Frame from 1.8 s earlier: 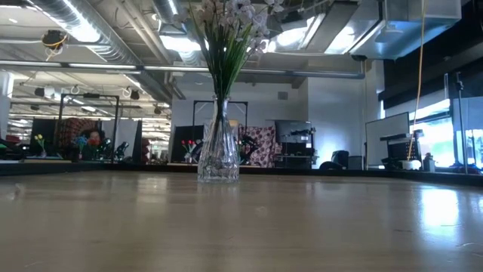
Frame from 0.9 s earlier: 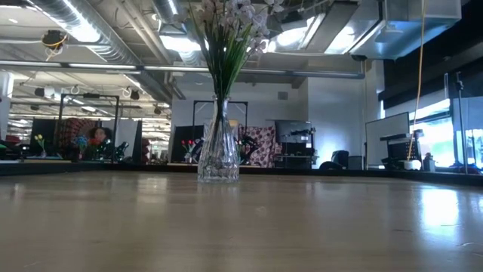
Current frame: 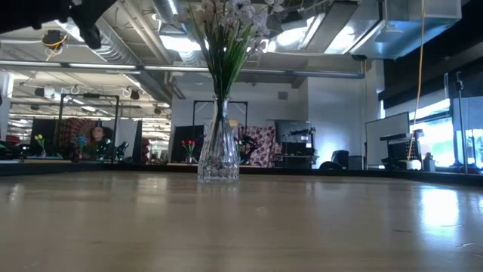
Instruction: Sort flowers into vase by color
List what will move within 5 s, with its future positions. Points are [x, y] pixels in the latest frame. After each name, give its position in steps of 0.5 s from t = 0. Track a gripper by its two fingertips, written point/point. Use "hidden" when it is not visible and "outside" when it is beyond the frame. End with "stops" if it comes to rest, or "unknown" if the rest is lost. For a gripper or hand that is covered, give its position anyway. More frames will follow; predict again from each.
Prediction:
robot's left gripper: outside [121, 3]/outside [126, 45]/[118, 36] [126, 63]/[117, 57] stops
robot's right gripper: outside [328, 45]/[329, 46] [322, 54]/[322, 55] [341, 70]/[341, 71] [359, 82]/[359, 84] [366, 98]/[365, 99] [366, 100]/[366, 101] [373, 95]/[372, 96] [376, 93]/[375, 94] stops

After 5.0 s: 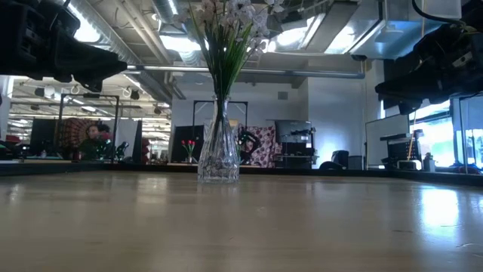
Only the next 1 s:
robot's right gripper: [376, 92]/[375, 94] [379, 82]/[378, 83] [390, 69]/[388, 70]

